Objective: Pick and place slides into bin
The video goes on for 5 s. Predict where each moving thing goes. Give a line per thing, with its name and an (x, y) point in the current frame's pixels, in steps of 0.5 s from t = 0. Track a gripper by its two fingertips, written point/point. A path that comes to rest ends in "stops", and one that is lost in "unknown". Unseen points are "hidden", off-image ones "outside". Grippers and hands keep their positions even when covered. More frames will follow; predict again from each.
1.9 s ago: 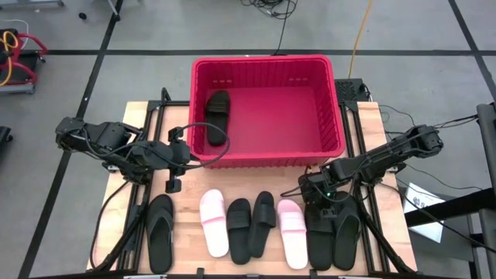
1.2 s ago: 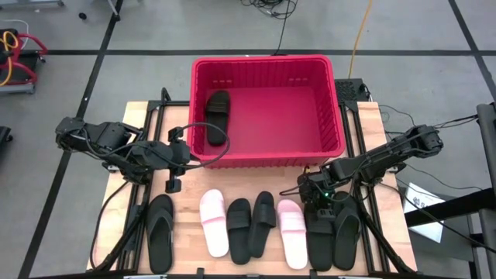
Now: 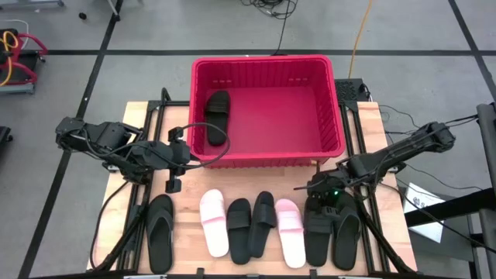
black slide sandal: (317, 231) (313, 211) (312, 207) (311, 207) (311, 207) (311, 207) (311, 207) (310, 206) stops
robot's left gripper: (200, 161)/(199, 167) (200, 161)/(199, 167) (203, 161)/(203, 167) (237, 177)/(236, 183) (270, 186)/(269, 192) (286, 194)/(285, 200) (288, 190)/(288, 195) (286, 180)/(287, 190) (287, 182)/(290, 192) (291, 181)/(294, 191) (292, 182)/(296, 191)
robot's right gripper: (316, 214)/(316, 214) (309, 203)/(309, 203) (308, 200)/(308, 200) (307, 200)/(307, 200) (307, 199)/(307, 199) (307, 199)/(307, 199) (307, 199)/(307, 199) (306, 199)/(306, 199) stops

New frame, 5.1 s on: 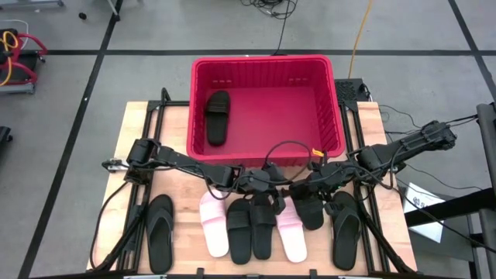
black slide sandal: (308, 204) (308, 205) (307, 203) (292, 184) (278, 166) (263, 147) (263, 148) (262, 148) (260, 144) (262, 122) (266, 82)
robot's left gripper: (293, 183)/(295, 191) (294, 188)/(294, 189) (292, 186)/(293, 187) (277, 175)/(277, 176) (249, 139)/(250, 140) (244, 132)/(245, 133) (245, 133)/(245, 134) (245, 133)/(245, 134) (244, 129)/(245, 132) (232, 105)/(237, 113) (228, 100)/(234, 110)
robot's right gripper: (303, 200)/(303, 200) (303, 200)/(302, 200) (304, 206)/(301, 198) (319, 199)/(314, 193) (312, 193)/(308, 186) (284, 165)/(284, 152) (275, 154)/(278, 141) (274, 154)/(274, 145) (272, 145)/(273, 140) (274, 125)/(275, 120) (275, 88)/(277, 85)

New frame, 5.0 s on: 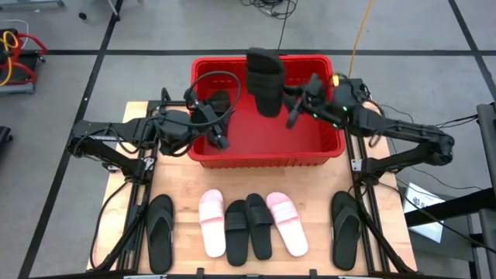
black slide sandal: (266, 82) (249, 78) (252, 82) (252, 85) (251, 88) (248, 100) (243, 106) (243, 109) (243, 112) (243, 115) (244, 116)
robot's left gripper: (228, 100)/(234, 110) (213, 91)/(220, 100) (196, 86)/(203, 95) (196, 80)/(204, 89) (193, 75)/(202, 83) stops
robot's right gripper: (275, 88)/(277, 85) (256, 83)/(259, 81) (256, 91)/(259, 90) (263, 73)/(266, 71) (258, 92)/(261, 90) (251, 103)/(254, 102) (247, 110)/(250, 110) (247, 111)/(250, 111) (249, 116)/(252, 116) stops

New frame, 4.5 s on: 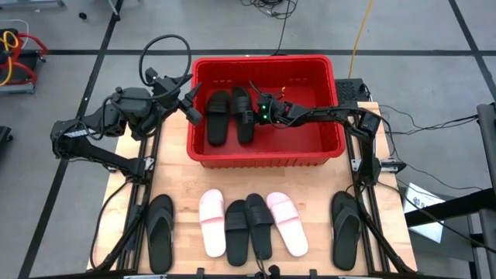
robot's right gripper: (245, 117)/(249, 117) (245, 117)/(249, 117) (244, 118)/(251, 117) (244, 116)/(253, 113) (246, 121)/(253, 115) (252, 113)/(258, 105) (262, 111)/(270, 103) (263, 113)/(270, 105) (258, 112)/(264, 103) (261, 114)/(268, 106) (255, 117)/(261, 109)

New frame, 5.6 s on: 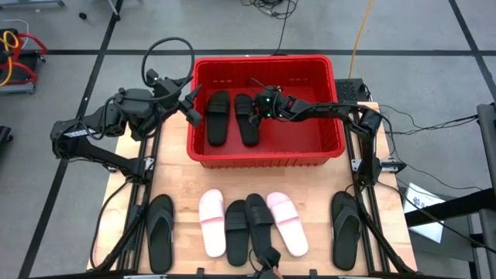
robot's left gripper: (193, 77)/(202, 84) (193, 77)/(202, 85) (193, 78)/(201, 86) (193, 78)/(201, 86) (193, 78)/(201, 86) (193, 78)/(201, 86) (193, 78)/(201, 86) (193, 79)/(201, 87) (193, 83)/(201, 92) (197, 96)/(204, 105) (198, 122)/(202, 131)
robot's right gripper: (245, 114)/(251, 106) (262, 111)/(268, 103) (260, 120)/(265, 112) (256, 130)/(261, 122) (255, 129)/(259, 121) (253, 122)/(257, 114) (247, 116)/(252, 108) (254, 105)/(259, 94) (276, 129)/(277, 115) (286, 161)/(285, 147) (292, 174)/(290, 159)

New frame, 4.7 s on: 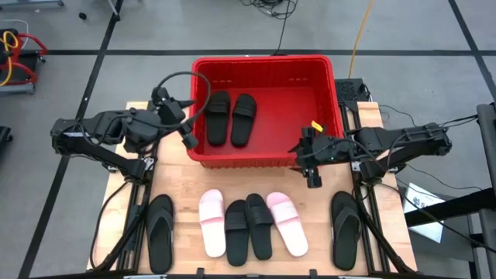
black flip-flop: (160, 233) (160, 233) (160, 233) (160, 233) (160, 233) (160, 232) (159, 226) (160, 221) (160, 221) (161, 222) (166, 218)
robot's left gripper: (197, 101)/(204, 110) (189, 145)/(193, 154) (161, 189)/(164, 196) (160, 216)/(163, 224) (153, 216)/(155, 223) (154, 215)/(157, 222) (152, 206)/(155, 213) (151, 202)/(153, 207) (150, 207)/(150, 208) (154, 210)/(154, 210) (157, 209)/(157, 209)

